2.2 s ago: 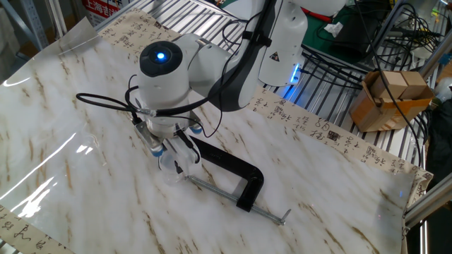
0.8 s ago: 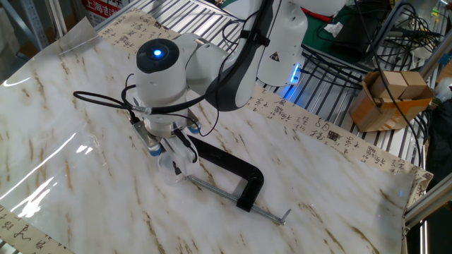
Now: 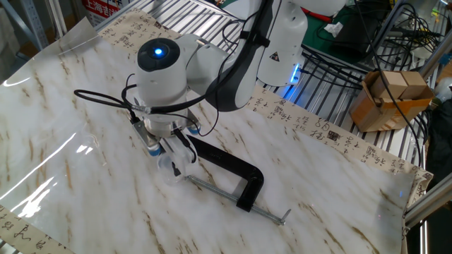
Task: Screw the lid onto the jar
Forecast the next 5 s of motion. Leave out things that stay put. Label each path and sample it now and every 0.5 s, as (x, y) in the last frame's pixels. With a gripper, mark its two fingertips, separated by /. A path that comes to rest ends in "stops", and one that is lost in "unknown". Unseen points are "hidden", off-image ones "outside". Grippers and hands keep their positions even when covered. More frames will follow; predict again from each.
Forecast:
translucent plastic lid: (168, 163) (168, 164) (167, 164) (167, 164) (167, 164) (167, 164) (169, 164) (170, 163) (173, 159) stops
gripper: (166, 155)/(177, 172) (166, 156)/(177, 172) (165, 156)/(176, 173) (166, 156)/(176, 173) (166, 156)/(175, 173) (166, 156)/(172, 174) (167, 156)/(171, 175) (169, 156)/(171, 175) (178, 150)/(180, 169) (176, 144)/(182, 163) (172, 148)/(182, 166)

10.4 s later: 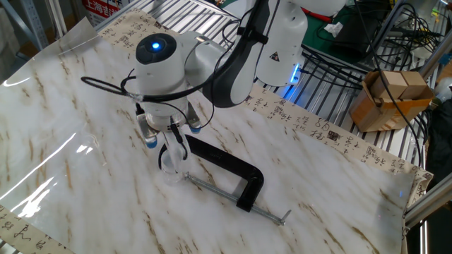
gripper: (172, 152)/(180, 169) (174, 152)/(177, 170) (176, 153)/(175, 171) (177, 154)/(171, 171) (178, 153)/(171, 170) (178, 152)/(170, 170) (179, 152)/(169, 170) (179, 153)/(167, 169) (178, 153)/(165, 169) stops

